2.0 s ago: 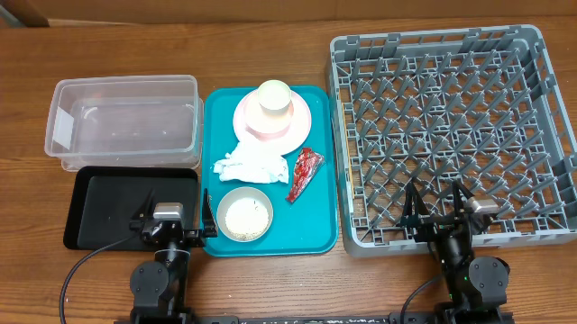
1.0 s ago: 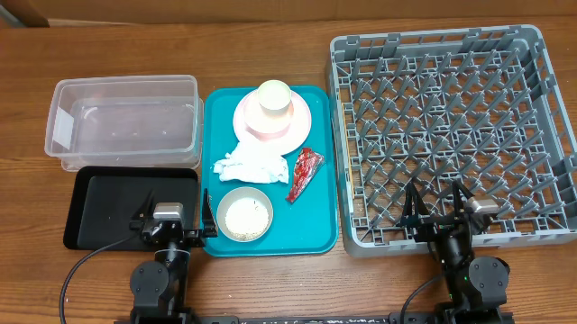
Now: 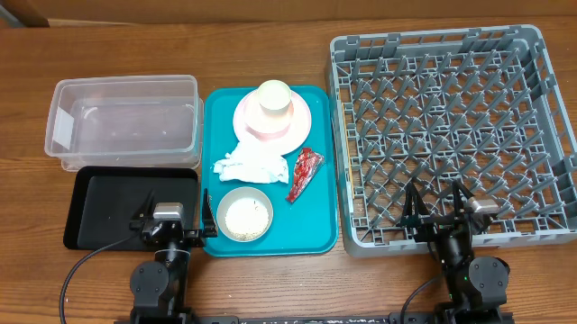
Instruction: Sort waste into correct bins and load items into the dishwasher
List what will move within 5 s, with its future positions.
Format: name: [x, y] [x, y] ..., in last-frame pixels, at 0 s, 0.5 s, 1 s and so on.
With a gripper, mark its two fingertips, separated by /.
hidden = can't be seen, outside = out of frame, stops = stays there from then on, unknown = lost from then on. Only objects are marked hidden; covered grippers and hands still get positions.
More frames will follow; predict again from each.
robot's left gripper: [155, 190]/[205, 190] [155, 190]/[205, 190] [155, 190]/[205, 190] [155, 190]/[205, 190] [155, 190]/[205, 190] [155, 190]/[205, 190] [155, 190]/[205, 190] [157, 188]/[207, 188] [156, 201]/[206, 202] [181, 190]/[228, 184] [224, 195]/[225, 195]

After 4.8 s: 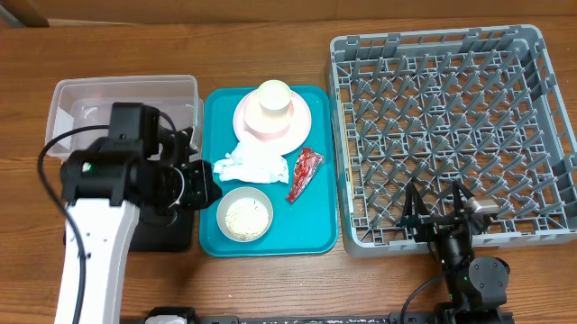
grey-white bowl: [244, 214] [244, 214] [244, 214] [244, 214] [244, 214] [244, 217] [239, 218] [217, 203] [183, 194] [147, 194] [134, 195]
white rice: [246, 219] [246, 219] [246, 219] [246, 219] [246, 219] [246, 221] [241, 222] [218, 208] [184, 198] [148, 201] [137, 214]
robot's left gripper: [220, 192]/[221, 192] [234, 201]/[240, 200] [262, 213]/[273, 213] [268, 215]/[281, 216] [268, 219]/[277, 220] [272, 222]/[273, 223] [266, 223]/[267, 223] [254, 202]/[254, 202] [204, 182]/[204, 182] [165, 179]/[165, 179] [146, 180]/[146, 180]

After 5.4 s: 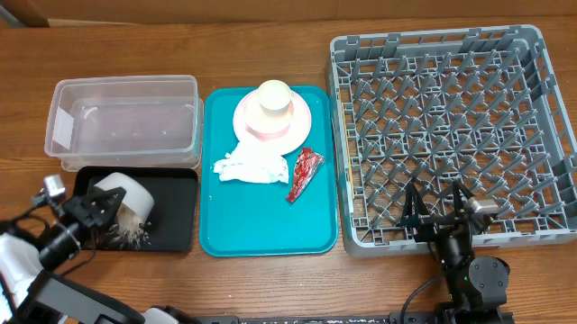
grey-white bowl: [124, 195] [105, 195] [100, 187] [111, 183] [129, 183] [163, 186] [202, 197] [231, 212] [247, 223] stops
white rice: [129, 224] [123, 229] [118, 228] stops
robot's left gripper: [123, 189]/[123, 189] [101, 193]/[101, 193] [95, 188]/[95, 188] [101, 182]/[100, 181] [111, 179]/[111, 179] [148, 173]/[148, 173] [211, 190]/[211, 190] [258, 207]/[258, 207] [270, 219]/[270, 219] [264, 218]/[276, 217] [255, 159]/[277, 157]

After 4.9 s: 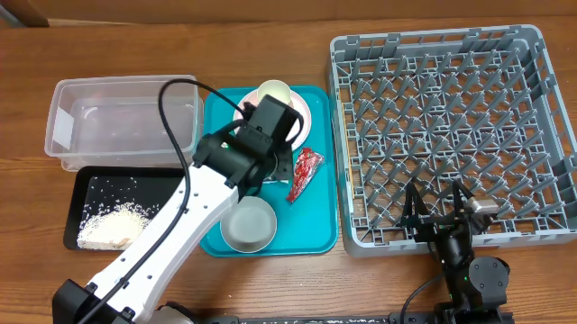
crumpled white napkin: [252, 164] [252, 164] [252, 164] [252, 164] [254, 167] [252, 168] [249, 169] [234, 135] [161, 125] [137, 130] [145, 136]
robot's left gripper: [262, 162]/[283, 161] [244, 162]/[275, 158] [233, 169]/[273, 164] [234, 171]/[274, 167] [237, 177]/[273, 173] [251, 175]/[262, 174] [258, 178]/[258, 178] [239, 134]/[239, 134] [161, 123]/[161, 123] [139, 135]/[139, 135] [131, 143]/[148, 132]

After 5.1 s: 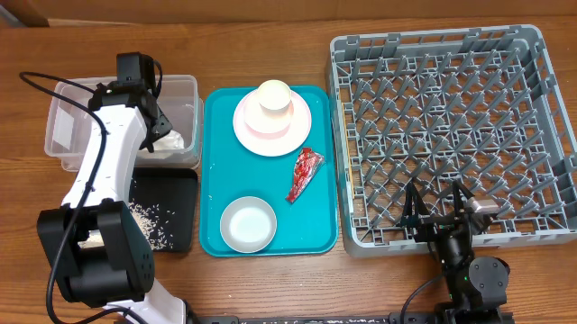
red wrapper: [304, 174] [304, 174] [304, 174] [304, 174] [306, 174] [308, 175] [284, 150] [208, 110] [146, 118] [150, 130] [150, 133]
robot's left gripper: [132, 143]/[150, 132] [175, 127]/[195, 117] [262, 151]/[286, 151] [297, 170]/[319, 174] [295, 180]/[312, 184] [299, 192]/[300, 193] [298, 178]/[298, 178] [196, 129]/[196, 129] [144, 139]/[144, 139] [138, 141]/[151, 134] [151, 124]/[182, 104]

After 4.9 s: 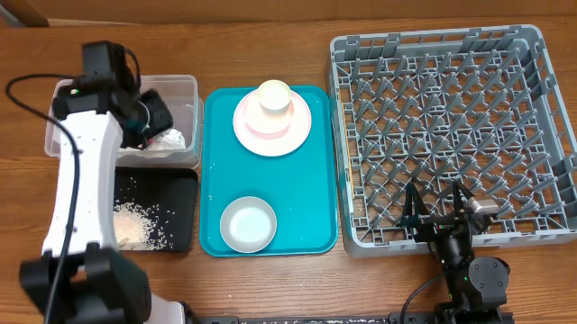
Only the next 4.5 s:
robot's left gripper: [152, 128]/[174, 114] [154, 123]/[192, 99] stops
robot's right gripper: [411, 184]/[454, 181] [408, 185]/[450, 181] [406, 184]/[448, 181] [407, 100]/[446, 105] [328, 110]/[362, 122] [278, 95]/[320, 84] [262, 99]/[277, 91] [255, 101]/[266, 95] [255, 106]/[267, 98] [261, 111]/[270, 106]

